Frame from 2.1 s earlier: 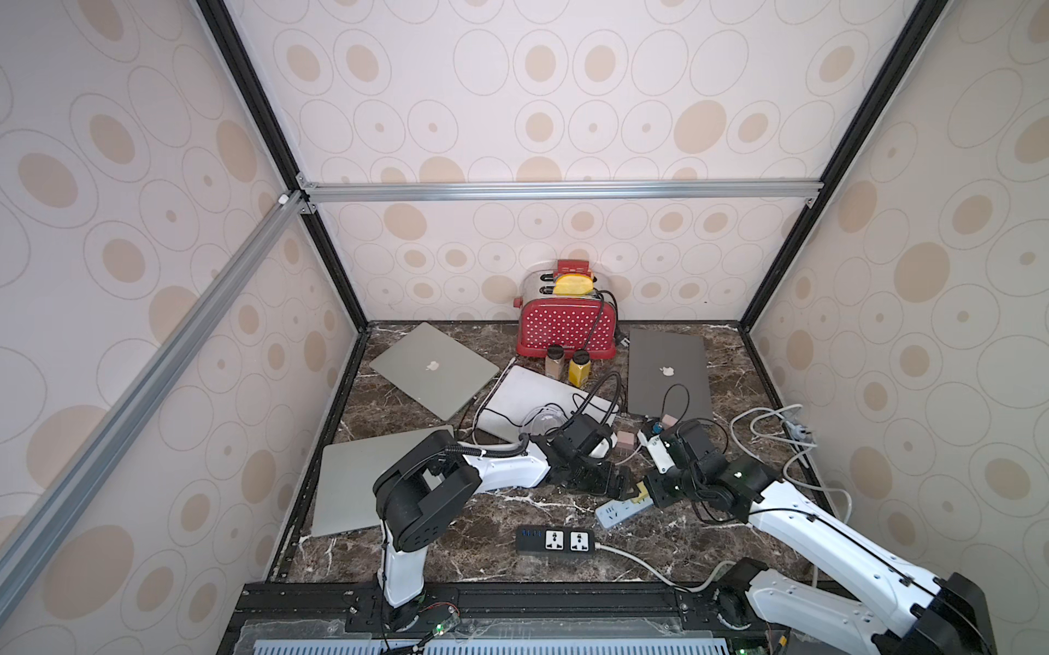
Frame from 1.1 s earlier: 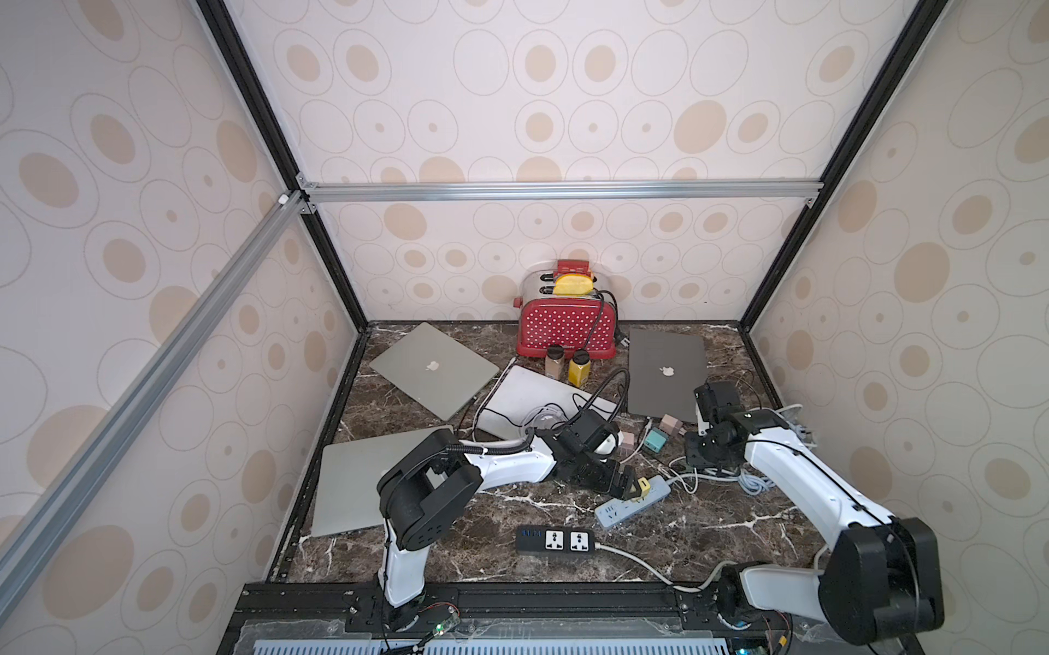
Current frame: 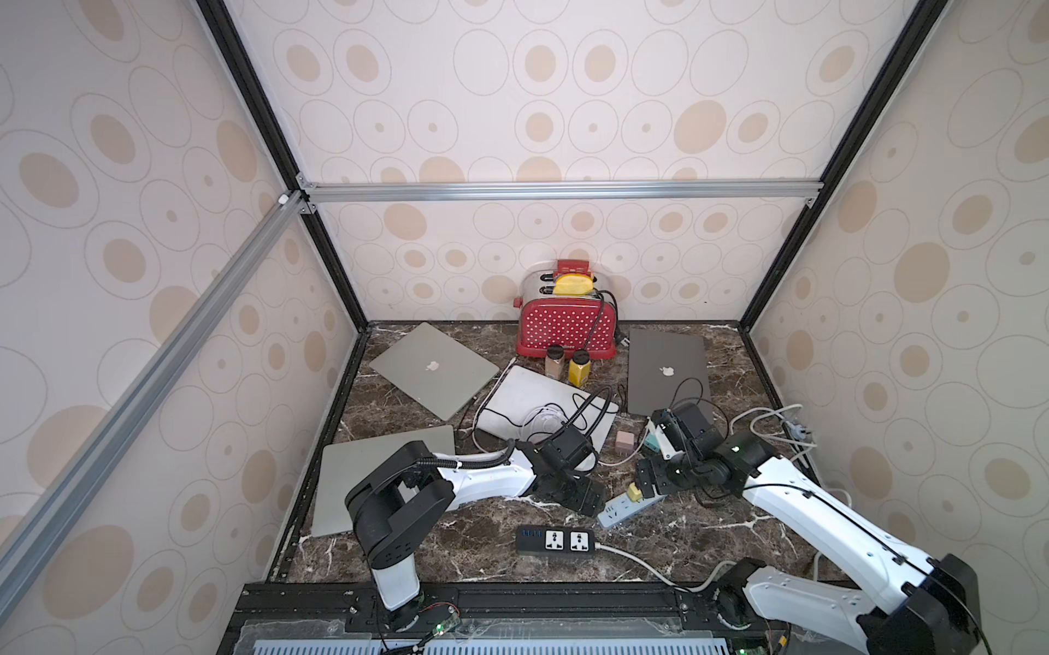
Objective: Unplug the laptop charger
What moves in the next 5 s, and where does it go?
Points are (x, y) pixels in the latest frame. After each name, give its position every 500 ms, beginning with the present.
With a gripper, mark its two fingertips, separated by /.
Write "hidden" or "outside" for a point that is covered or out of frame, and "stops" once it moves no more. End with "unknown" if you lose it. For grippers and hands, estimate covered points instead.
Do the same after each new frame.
robot's left gripper: (567, 496)/(604, 507) (570, 493)/(607, 501) (571, 493)/(608, 500) (569, 498)/(606, 507) (572, 501)/(609, 513) (573, 500)/(611, 512) (576, 503)/(615, 513) (579, 504)/(618, 513) (598, 509)/(621, 512) (610, 514)/(624, 515) (610, 512)/(629, 514)
robot's right gripper: (636, 478)/(676, 476) (626, 491)/(662, 487) (621, 487)/(643, 484) (625, 488)/(642, 484) (628, 490)/(645, 487) (629, 488)/(645, 486) (630, 485)/(646, 483) (631, 485)/(648, 485) (634, 490)/(651, 489) (639, 485)/(656, 486) (646, 469)/(663, 471)

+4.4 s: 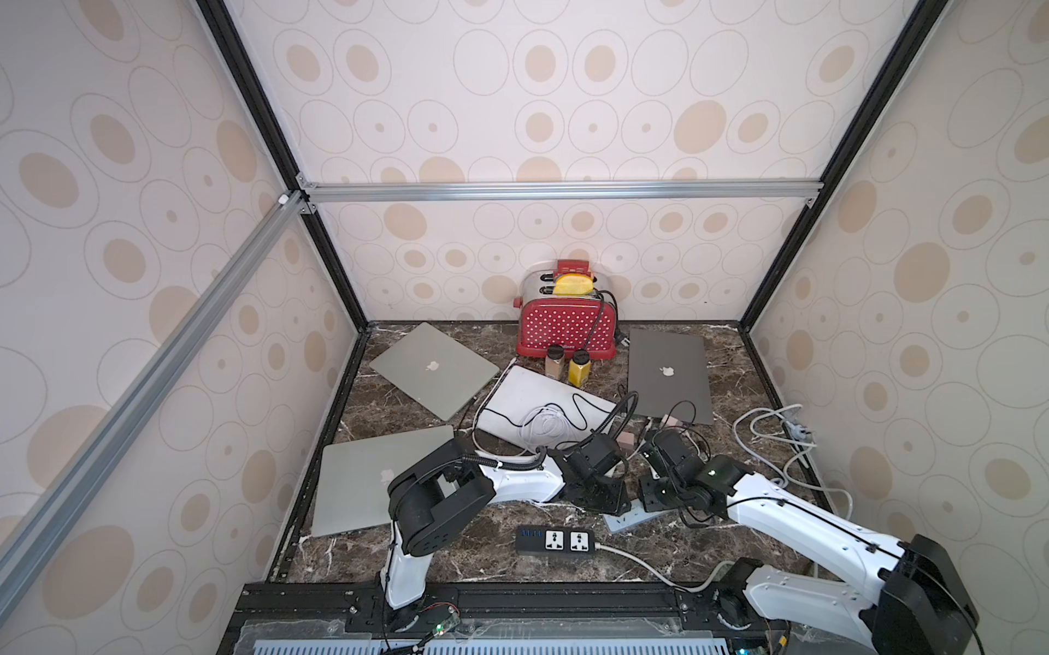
robot's left gripper: (610, 514)/(624, 516) (610, 512)/(627, 514) (610, 509)/(636, 514) (586, 507)/(617, 515) (579, 459)/(620, 475) (469, 398)/(516, 403) (404, 417)/(445, 414) (380, 417)/(420, 408) stops
robot's right gripper: (640, 493)/(657, 493) (643, 471)/(660, 473) (640, 469)/(656, 471) (636, 465)/(653, 467) (638, 443)/(666, 443) (695, 411)/(743, 419) (690, 422)/(733, 424) (682, 415)/(722, 414) (689, 412)/(730, 414) (690, 412)/(730, 414) (679, 413)/(718, 410)

